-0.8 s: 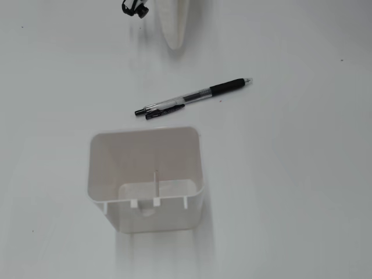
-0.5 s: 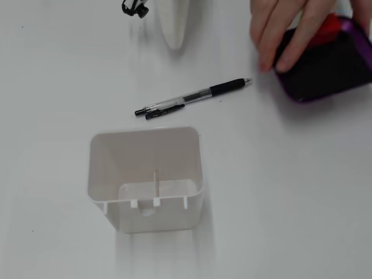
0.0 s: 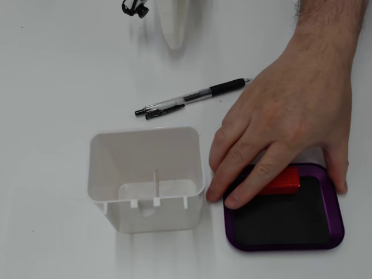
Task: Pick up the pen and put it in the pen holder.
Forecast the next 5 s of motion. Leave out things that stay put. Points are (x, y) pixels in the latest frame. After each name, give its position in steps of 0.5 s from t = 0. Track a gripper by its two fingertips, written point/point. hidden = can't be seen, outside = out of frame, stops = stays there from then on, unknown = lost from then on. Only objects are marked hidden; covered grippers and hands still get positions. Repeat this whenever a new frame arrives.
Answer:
black and clear pen: (194, 97) (194, 97) (194, 97) (194, 97) (194, 97) (194, 97) (194, 97) (192, 87) (181, 39) (169, 9) (159, 51)
white robot gripper: (176, 48)/(173, 47) (176, 48)/(173, 47) (175, 49)/(173, 48) (174, 49)/(172, 48) (181, 50)/(179, 49) (208, 58)/(208, 63) (199, 90)/(202, 115) (193, 95)/(194, 118) outside outside outside

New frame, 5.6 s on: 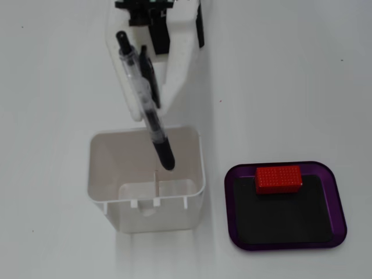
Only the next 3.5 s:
black and clear pen: (147, 103) (161, 155) (185, 191) stops
white robot gripper: (138, 119)/(162, 113) (129, 83)/(169, 76) (134, 56)/(176, 41) outside outside (181, 47)/(178, 47) stops

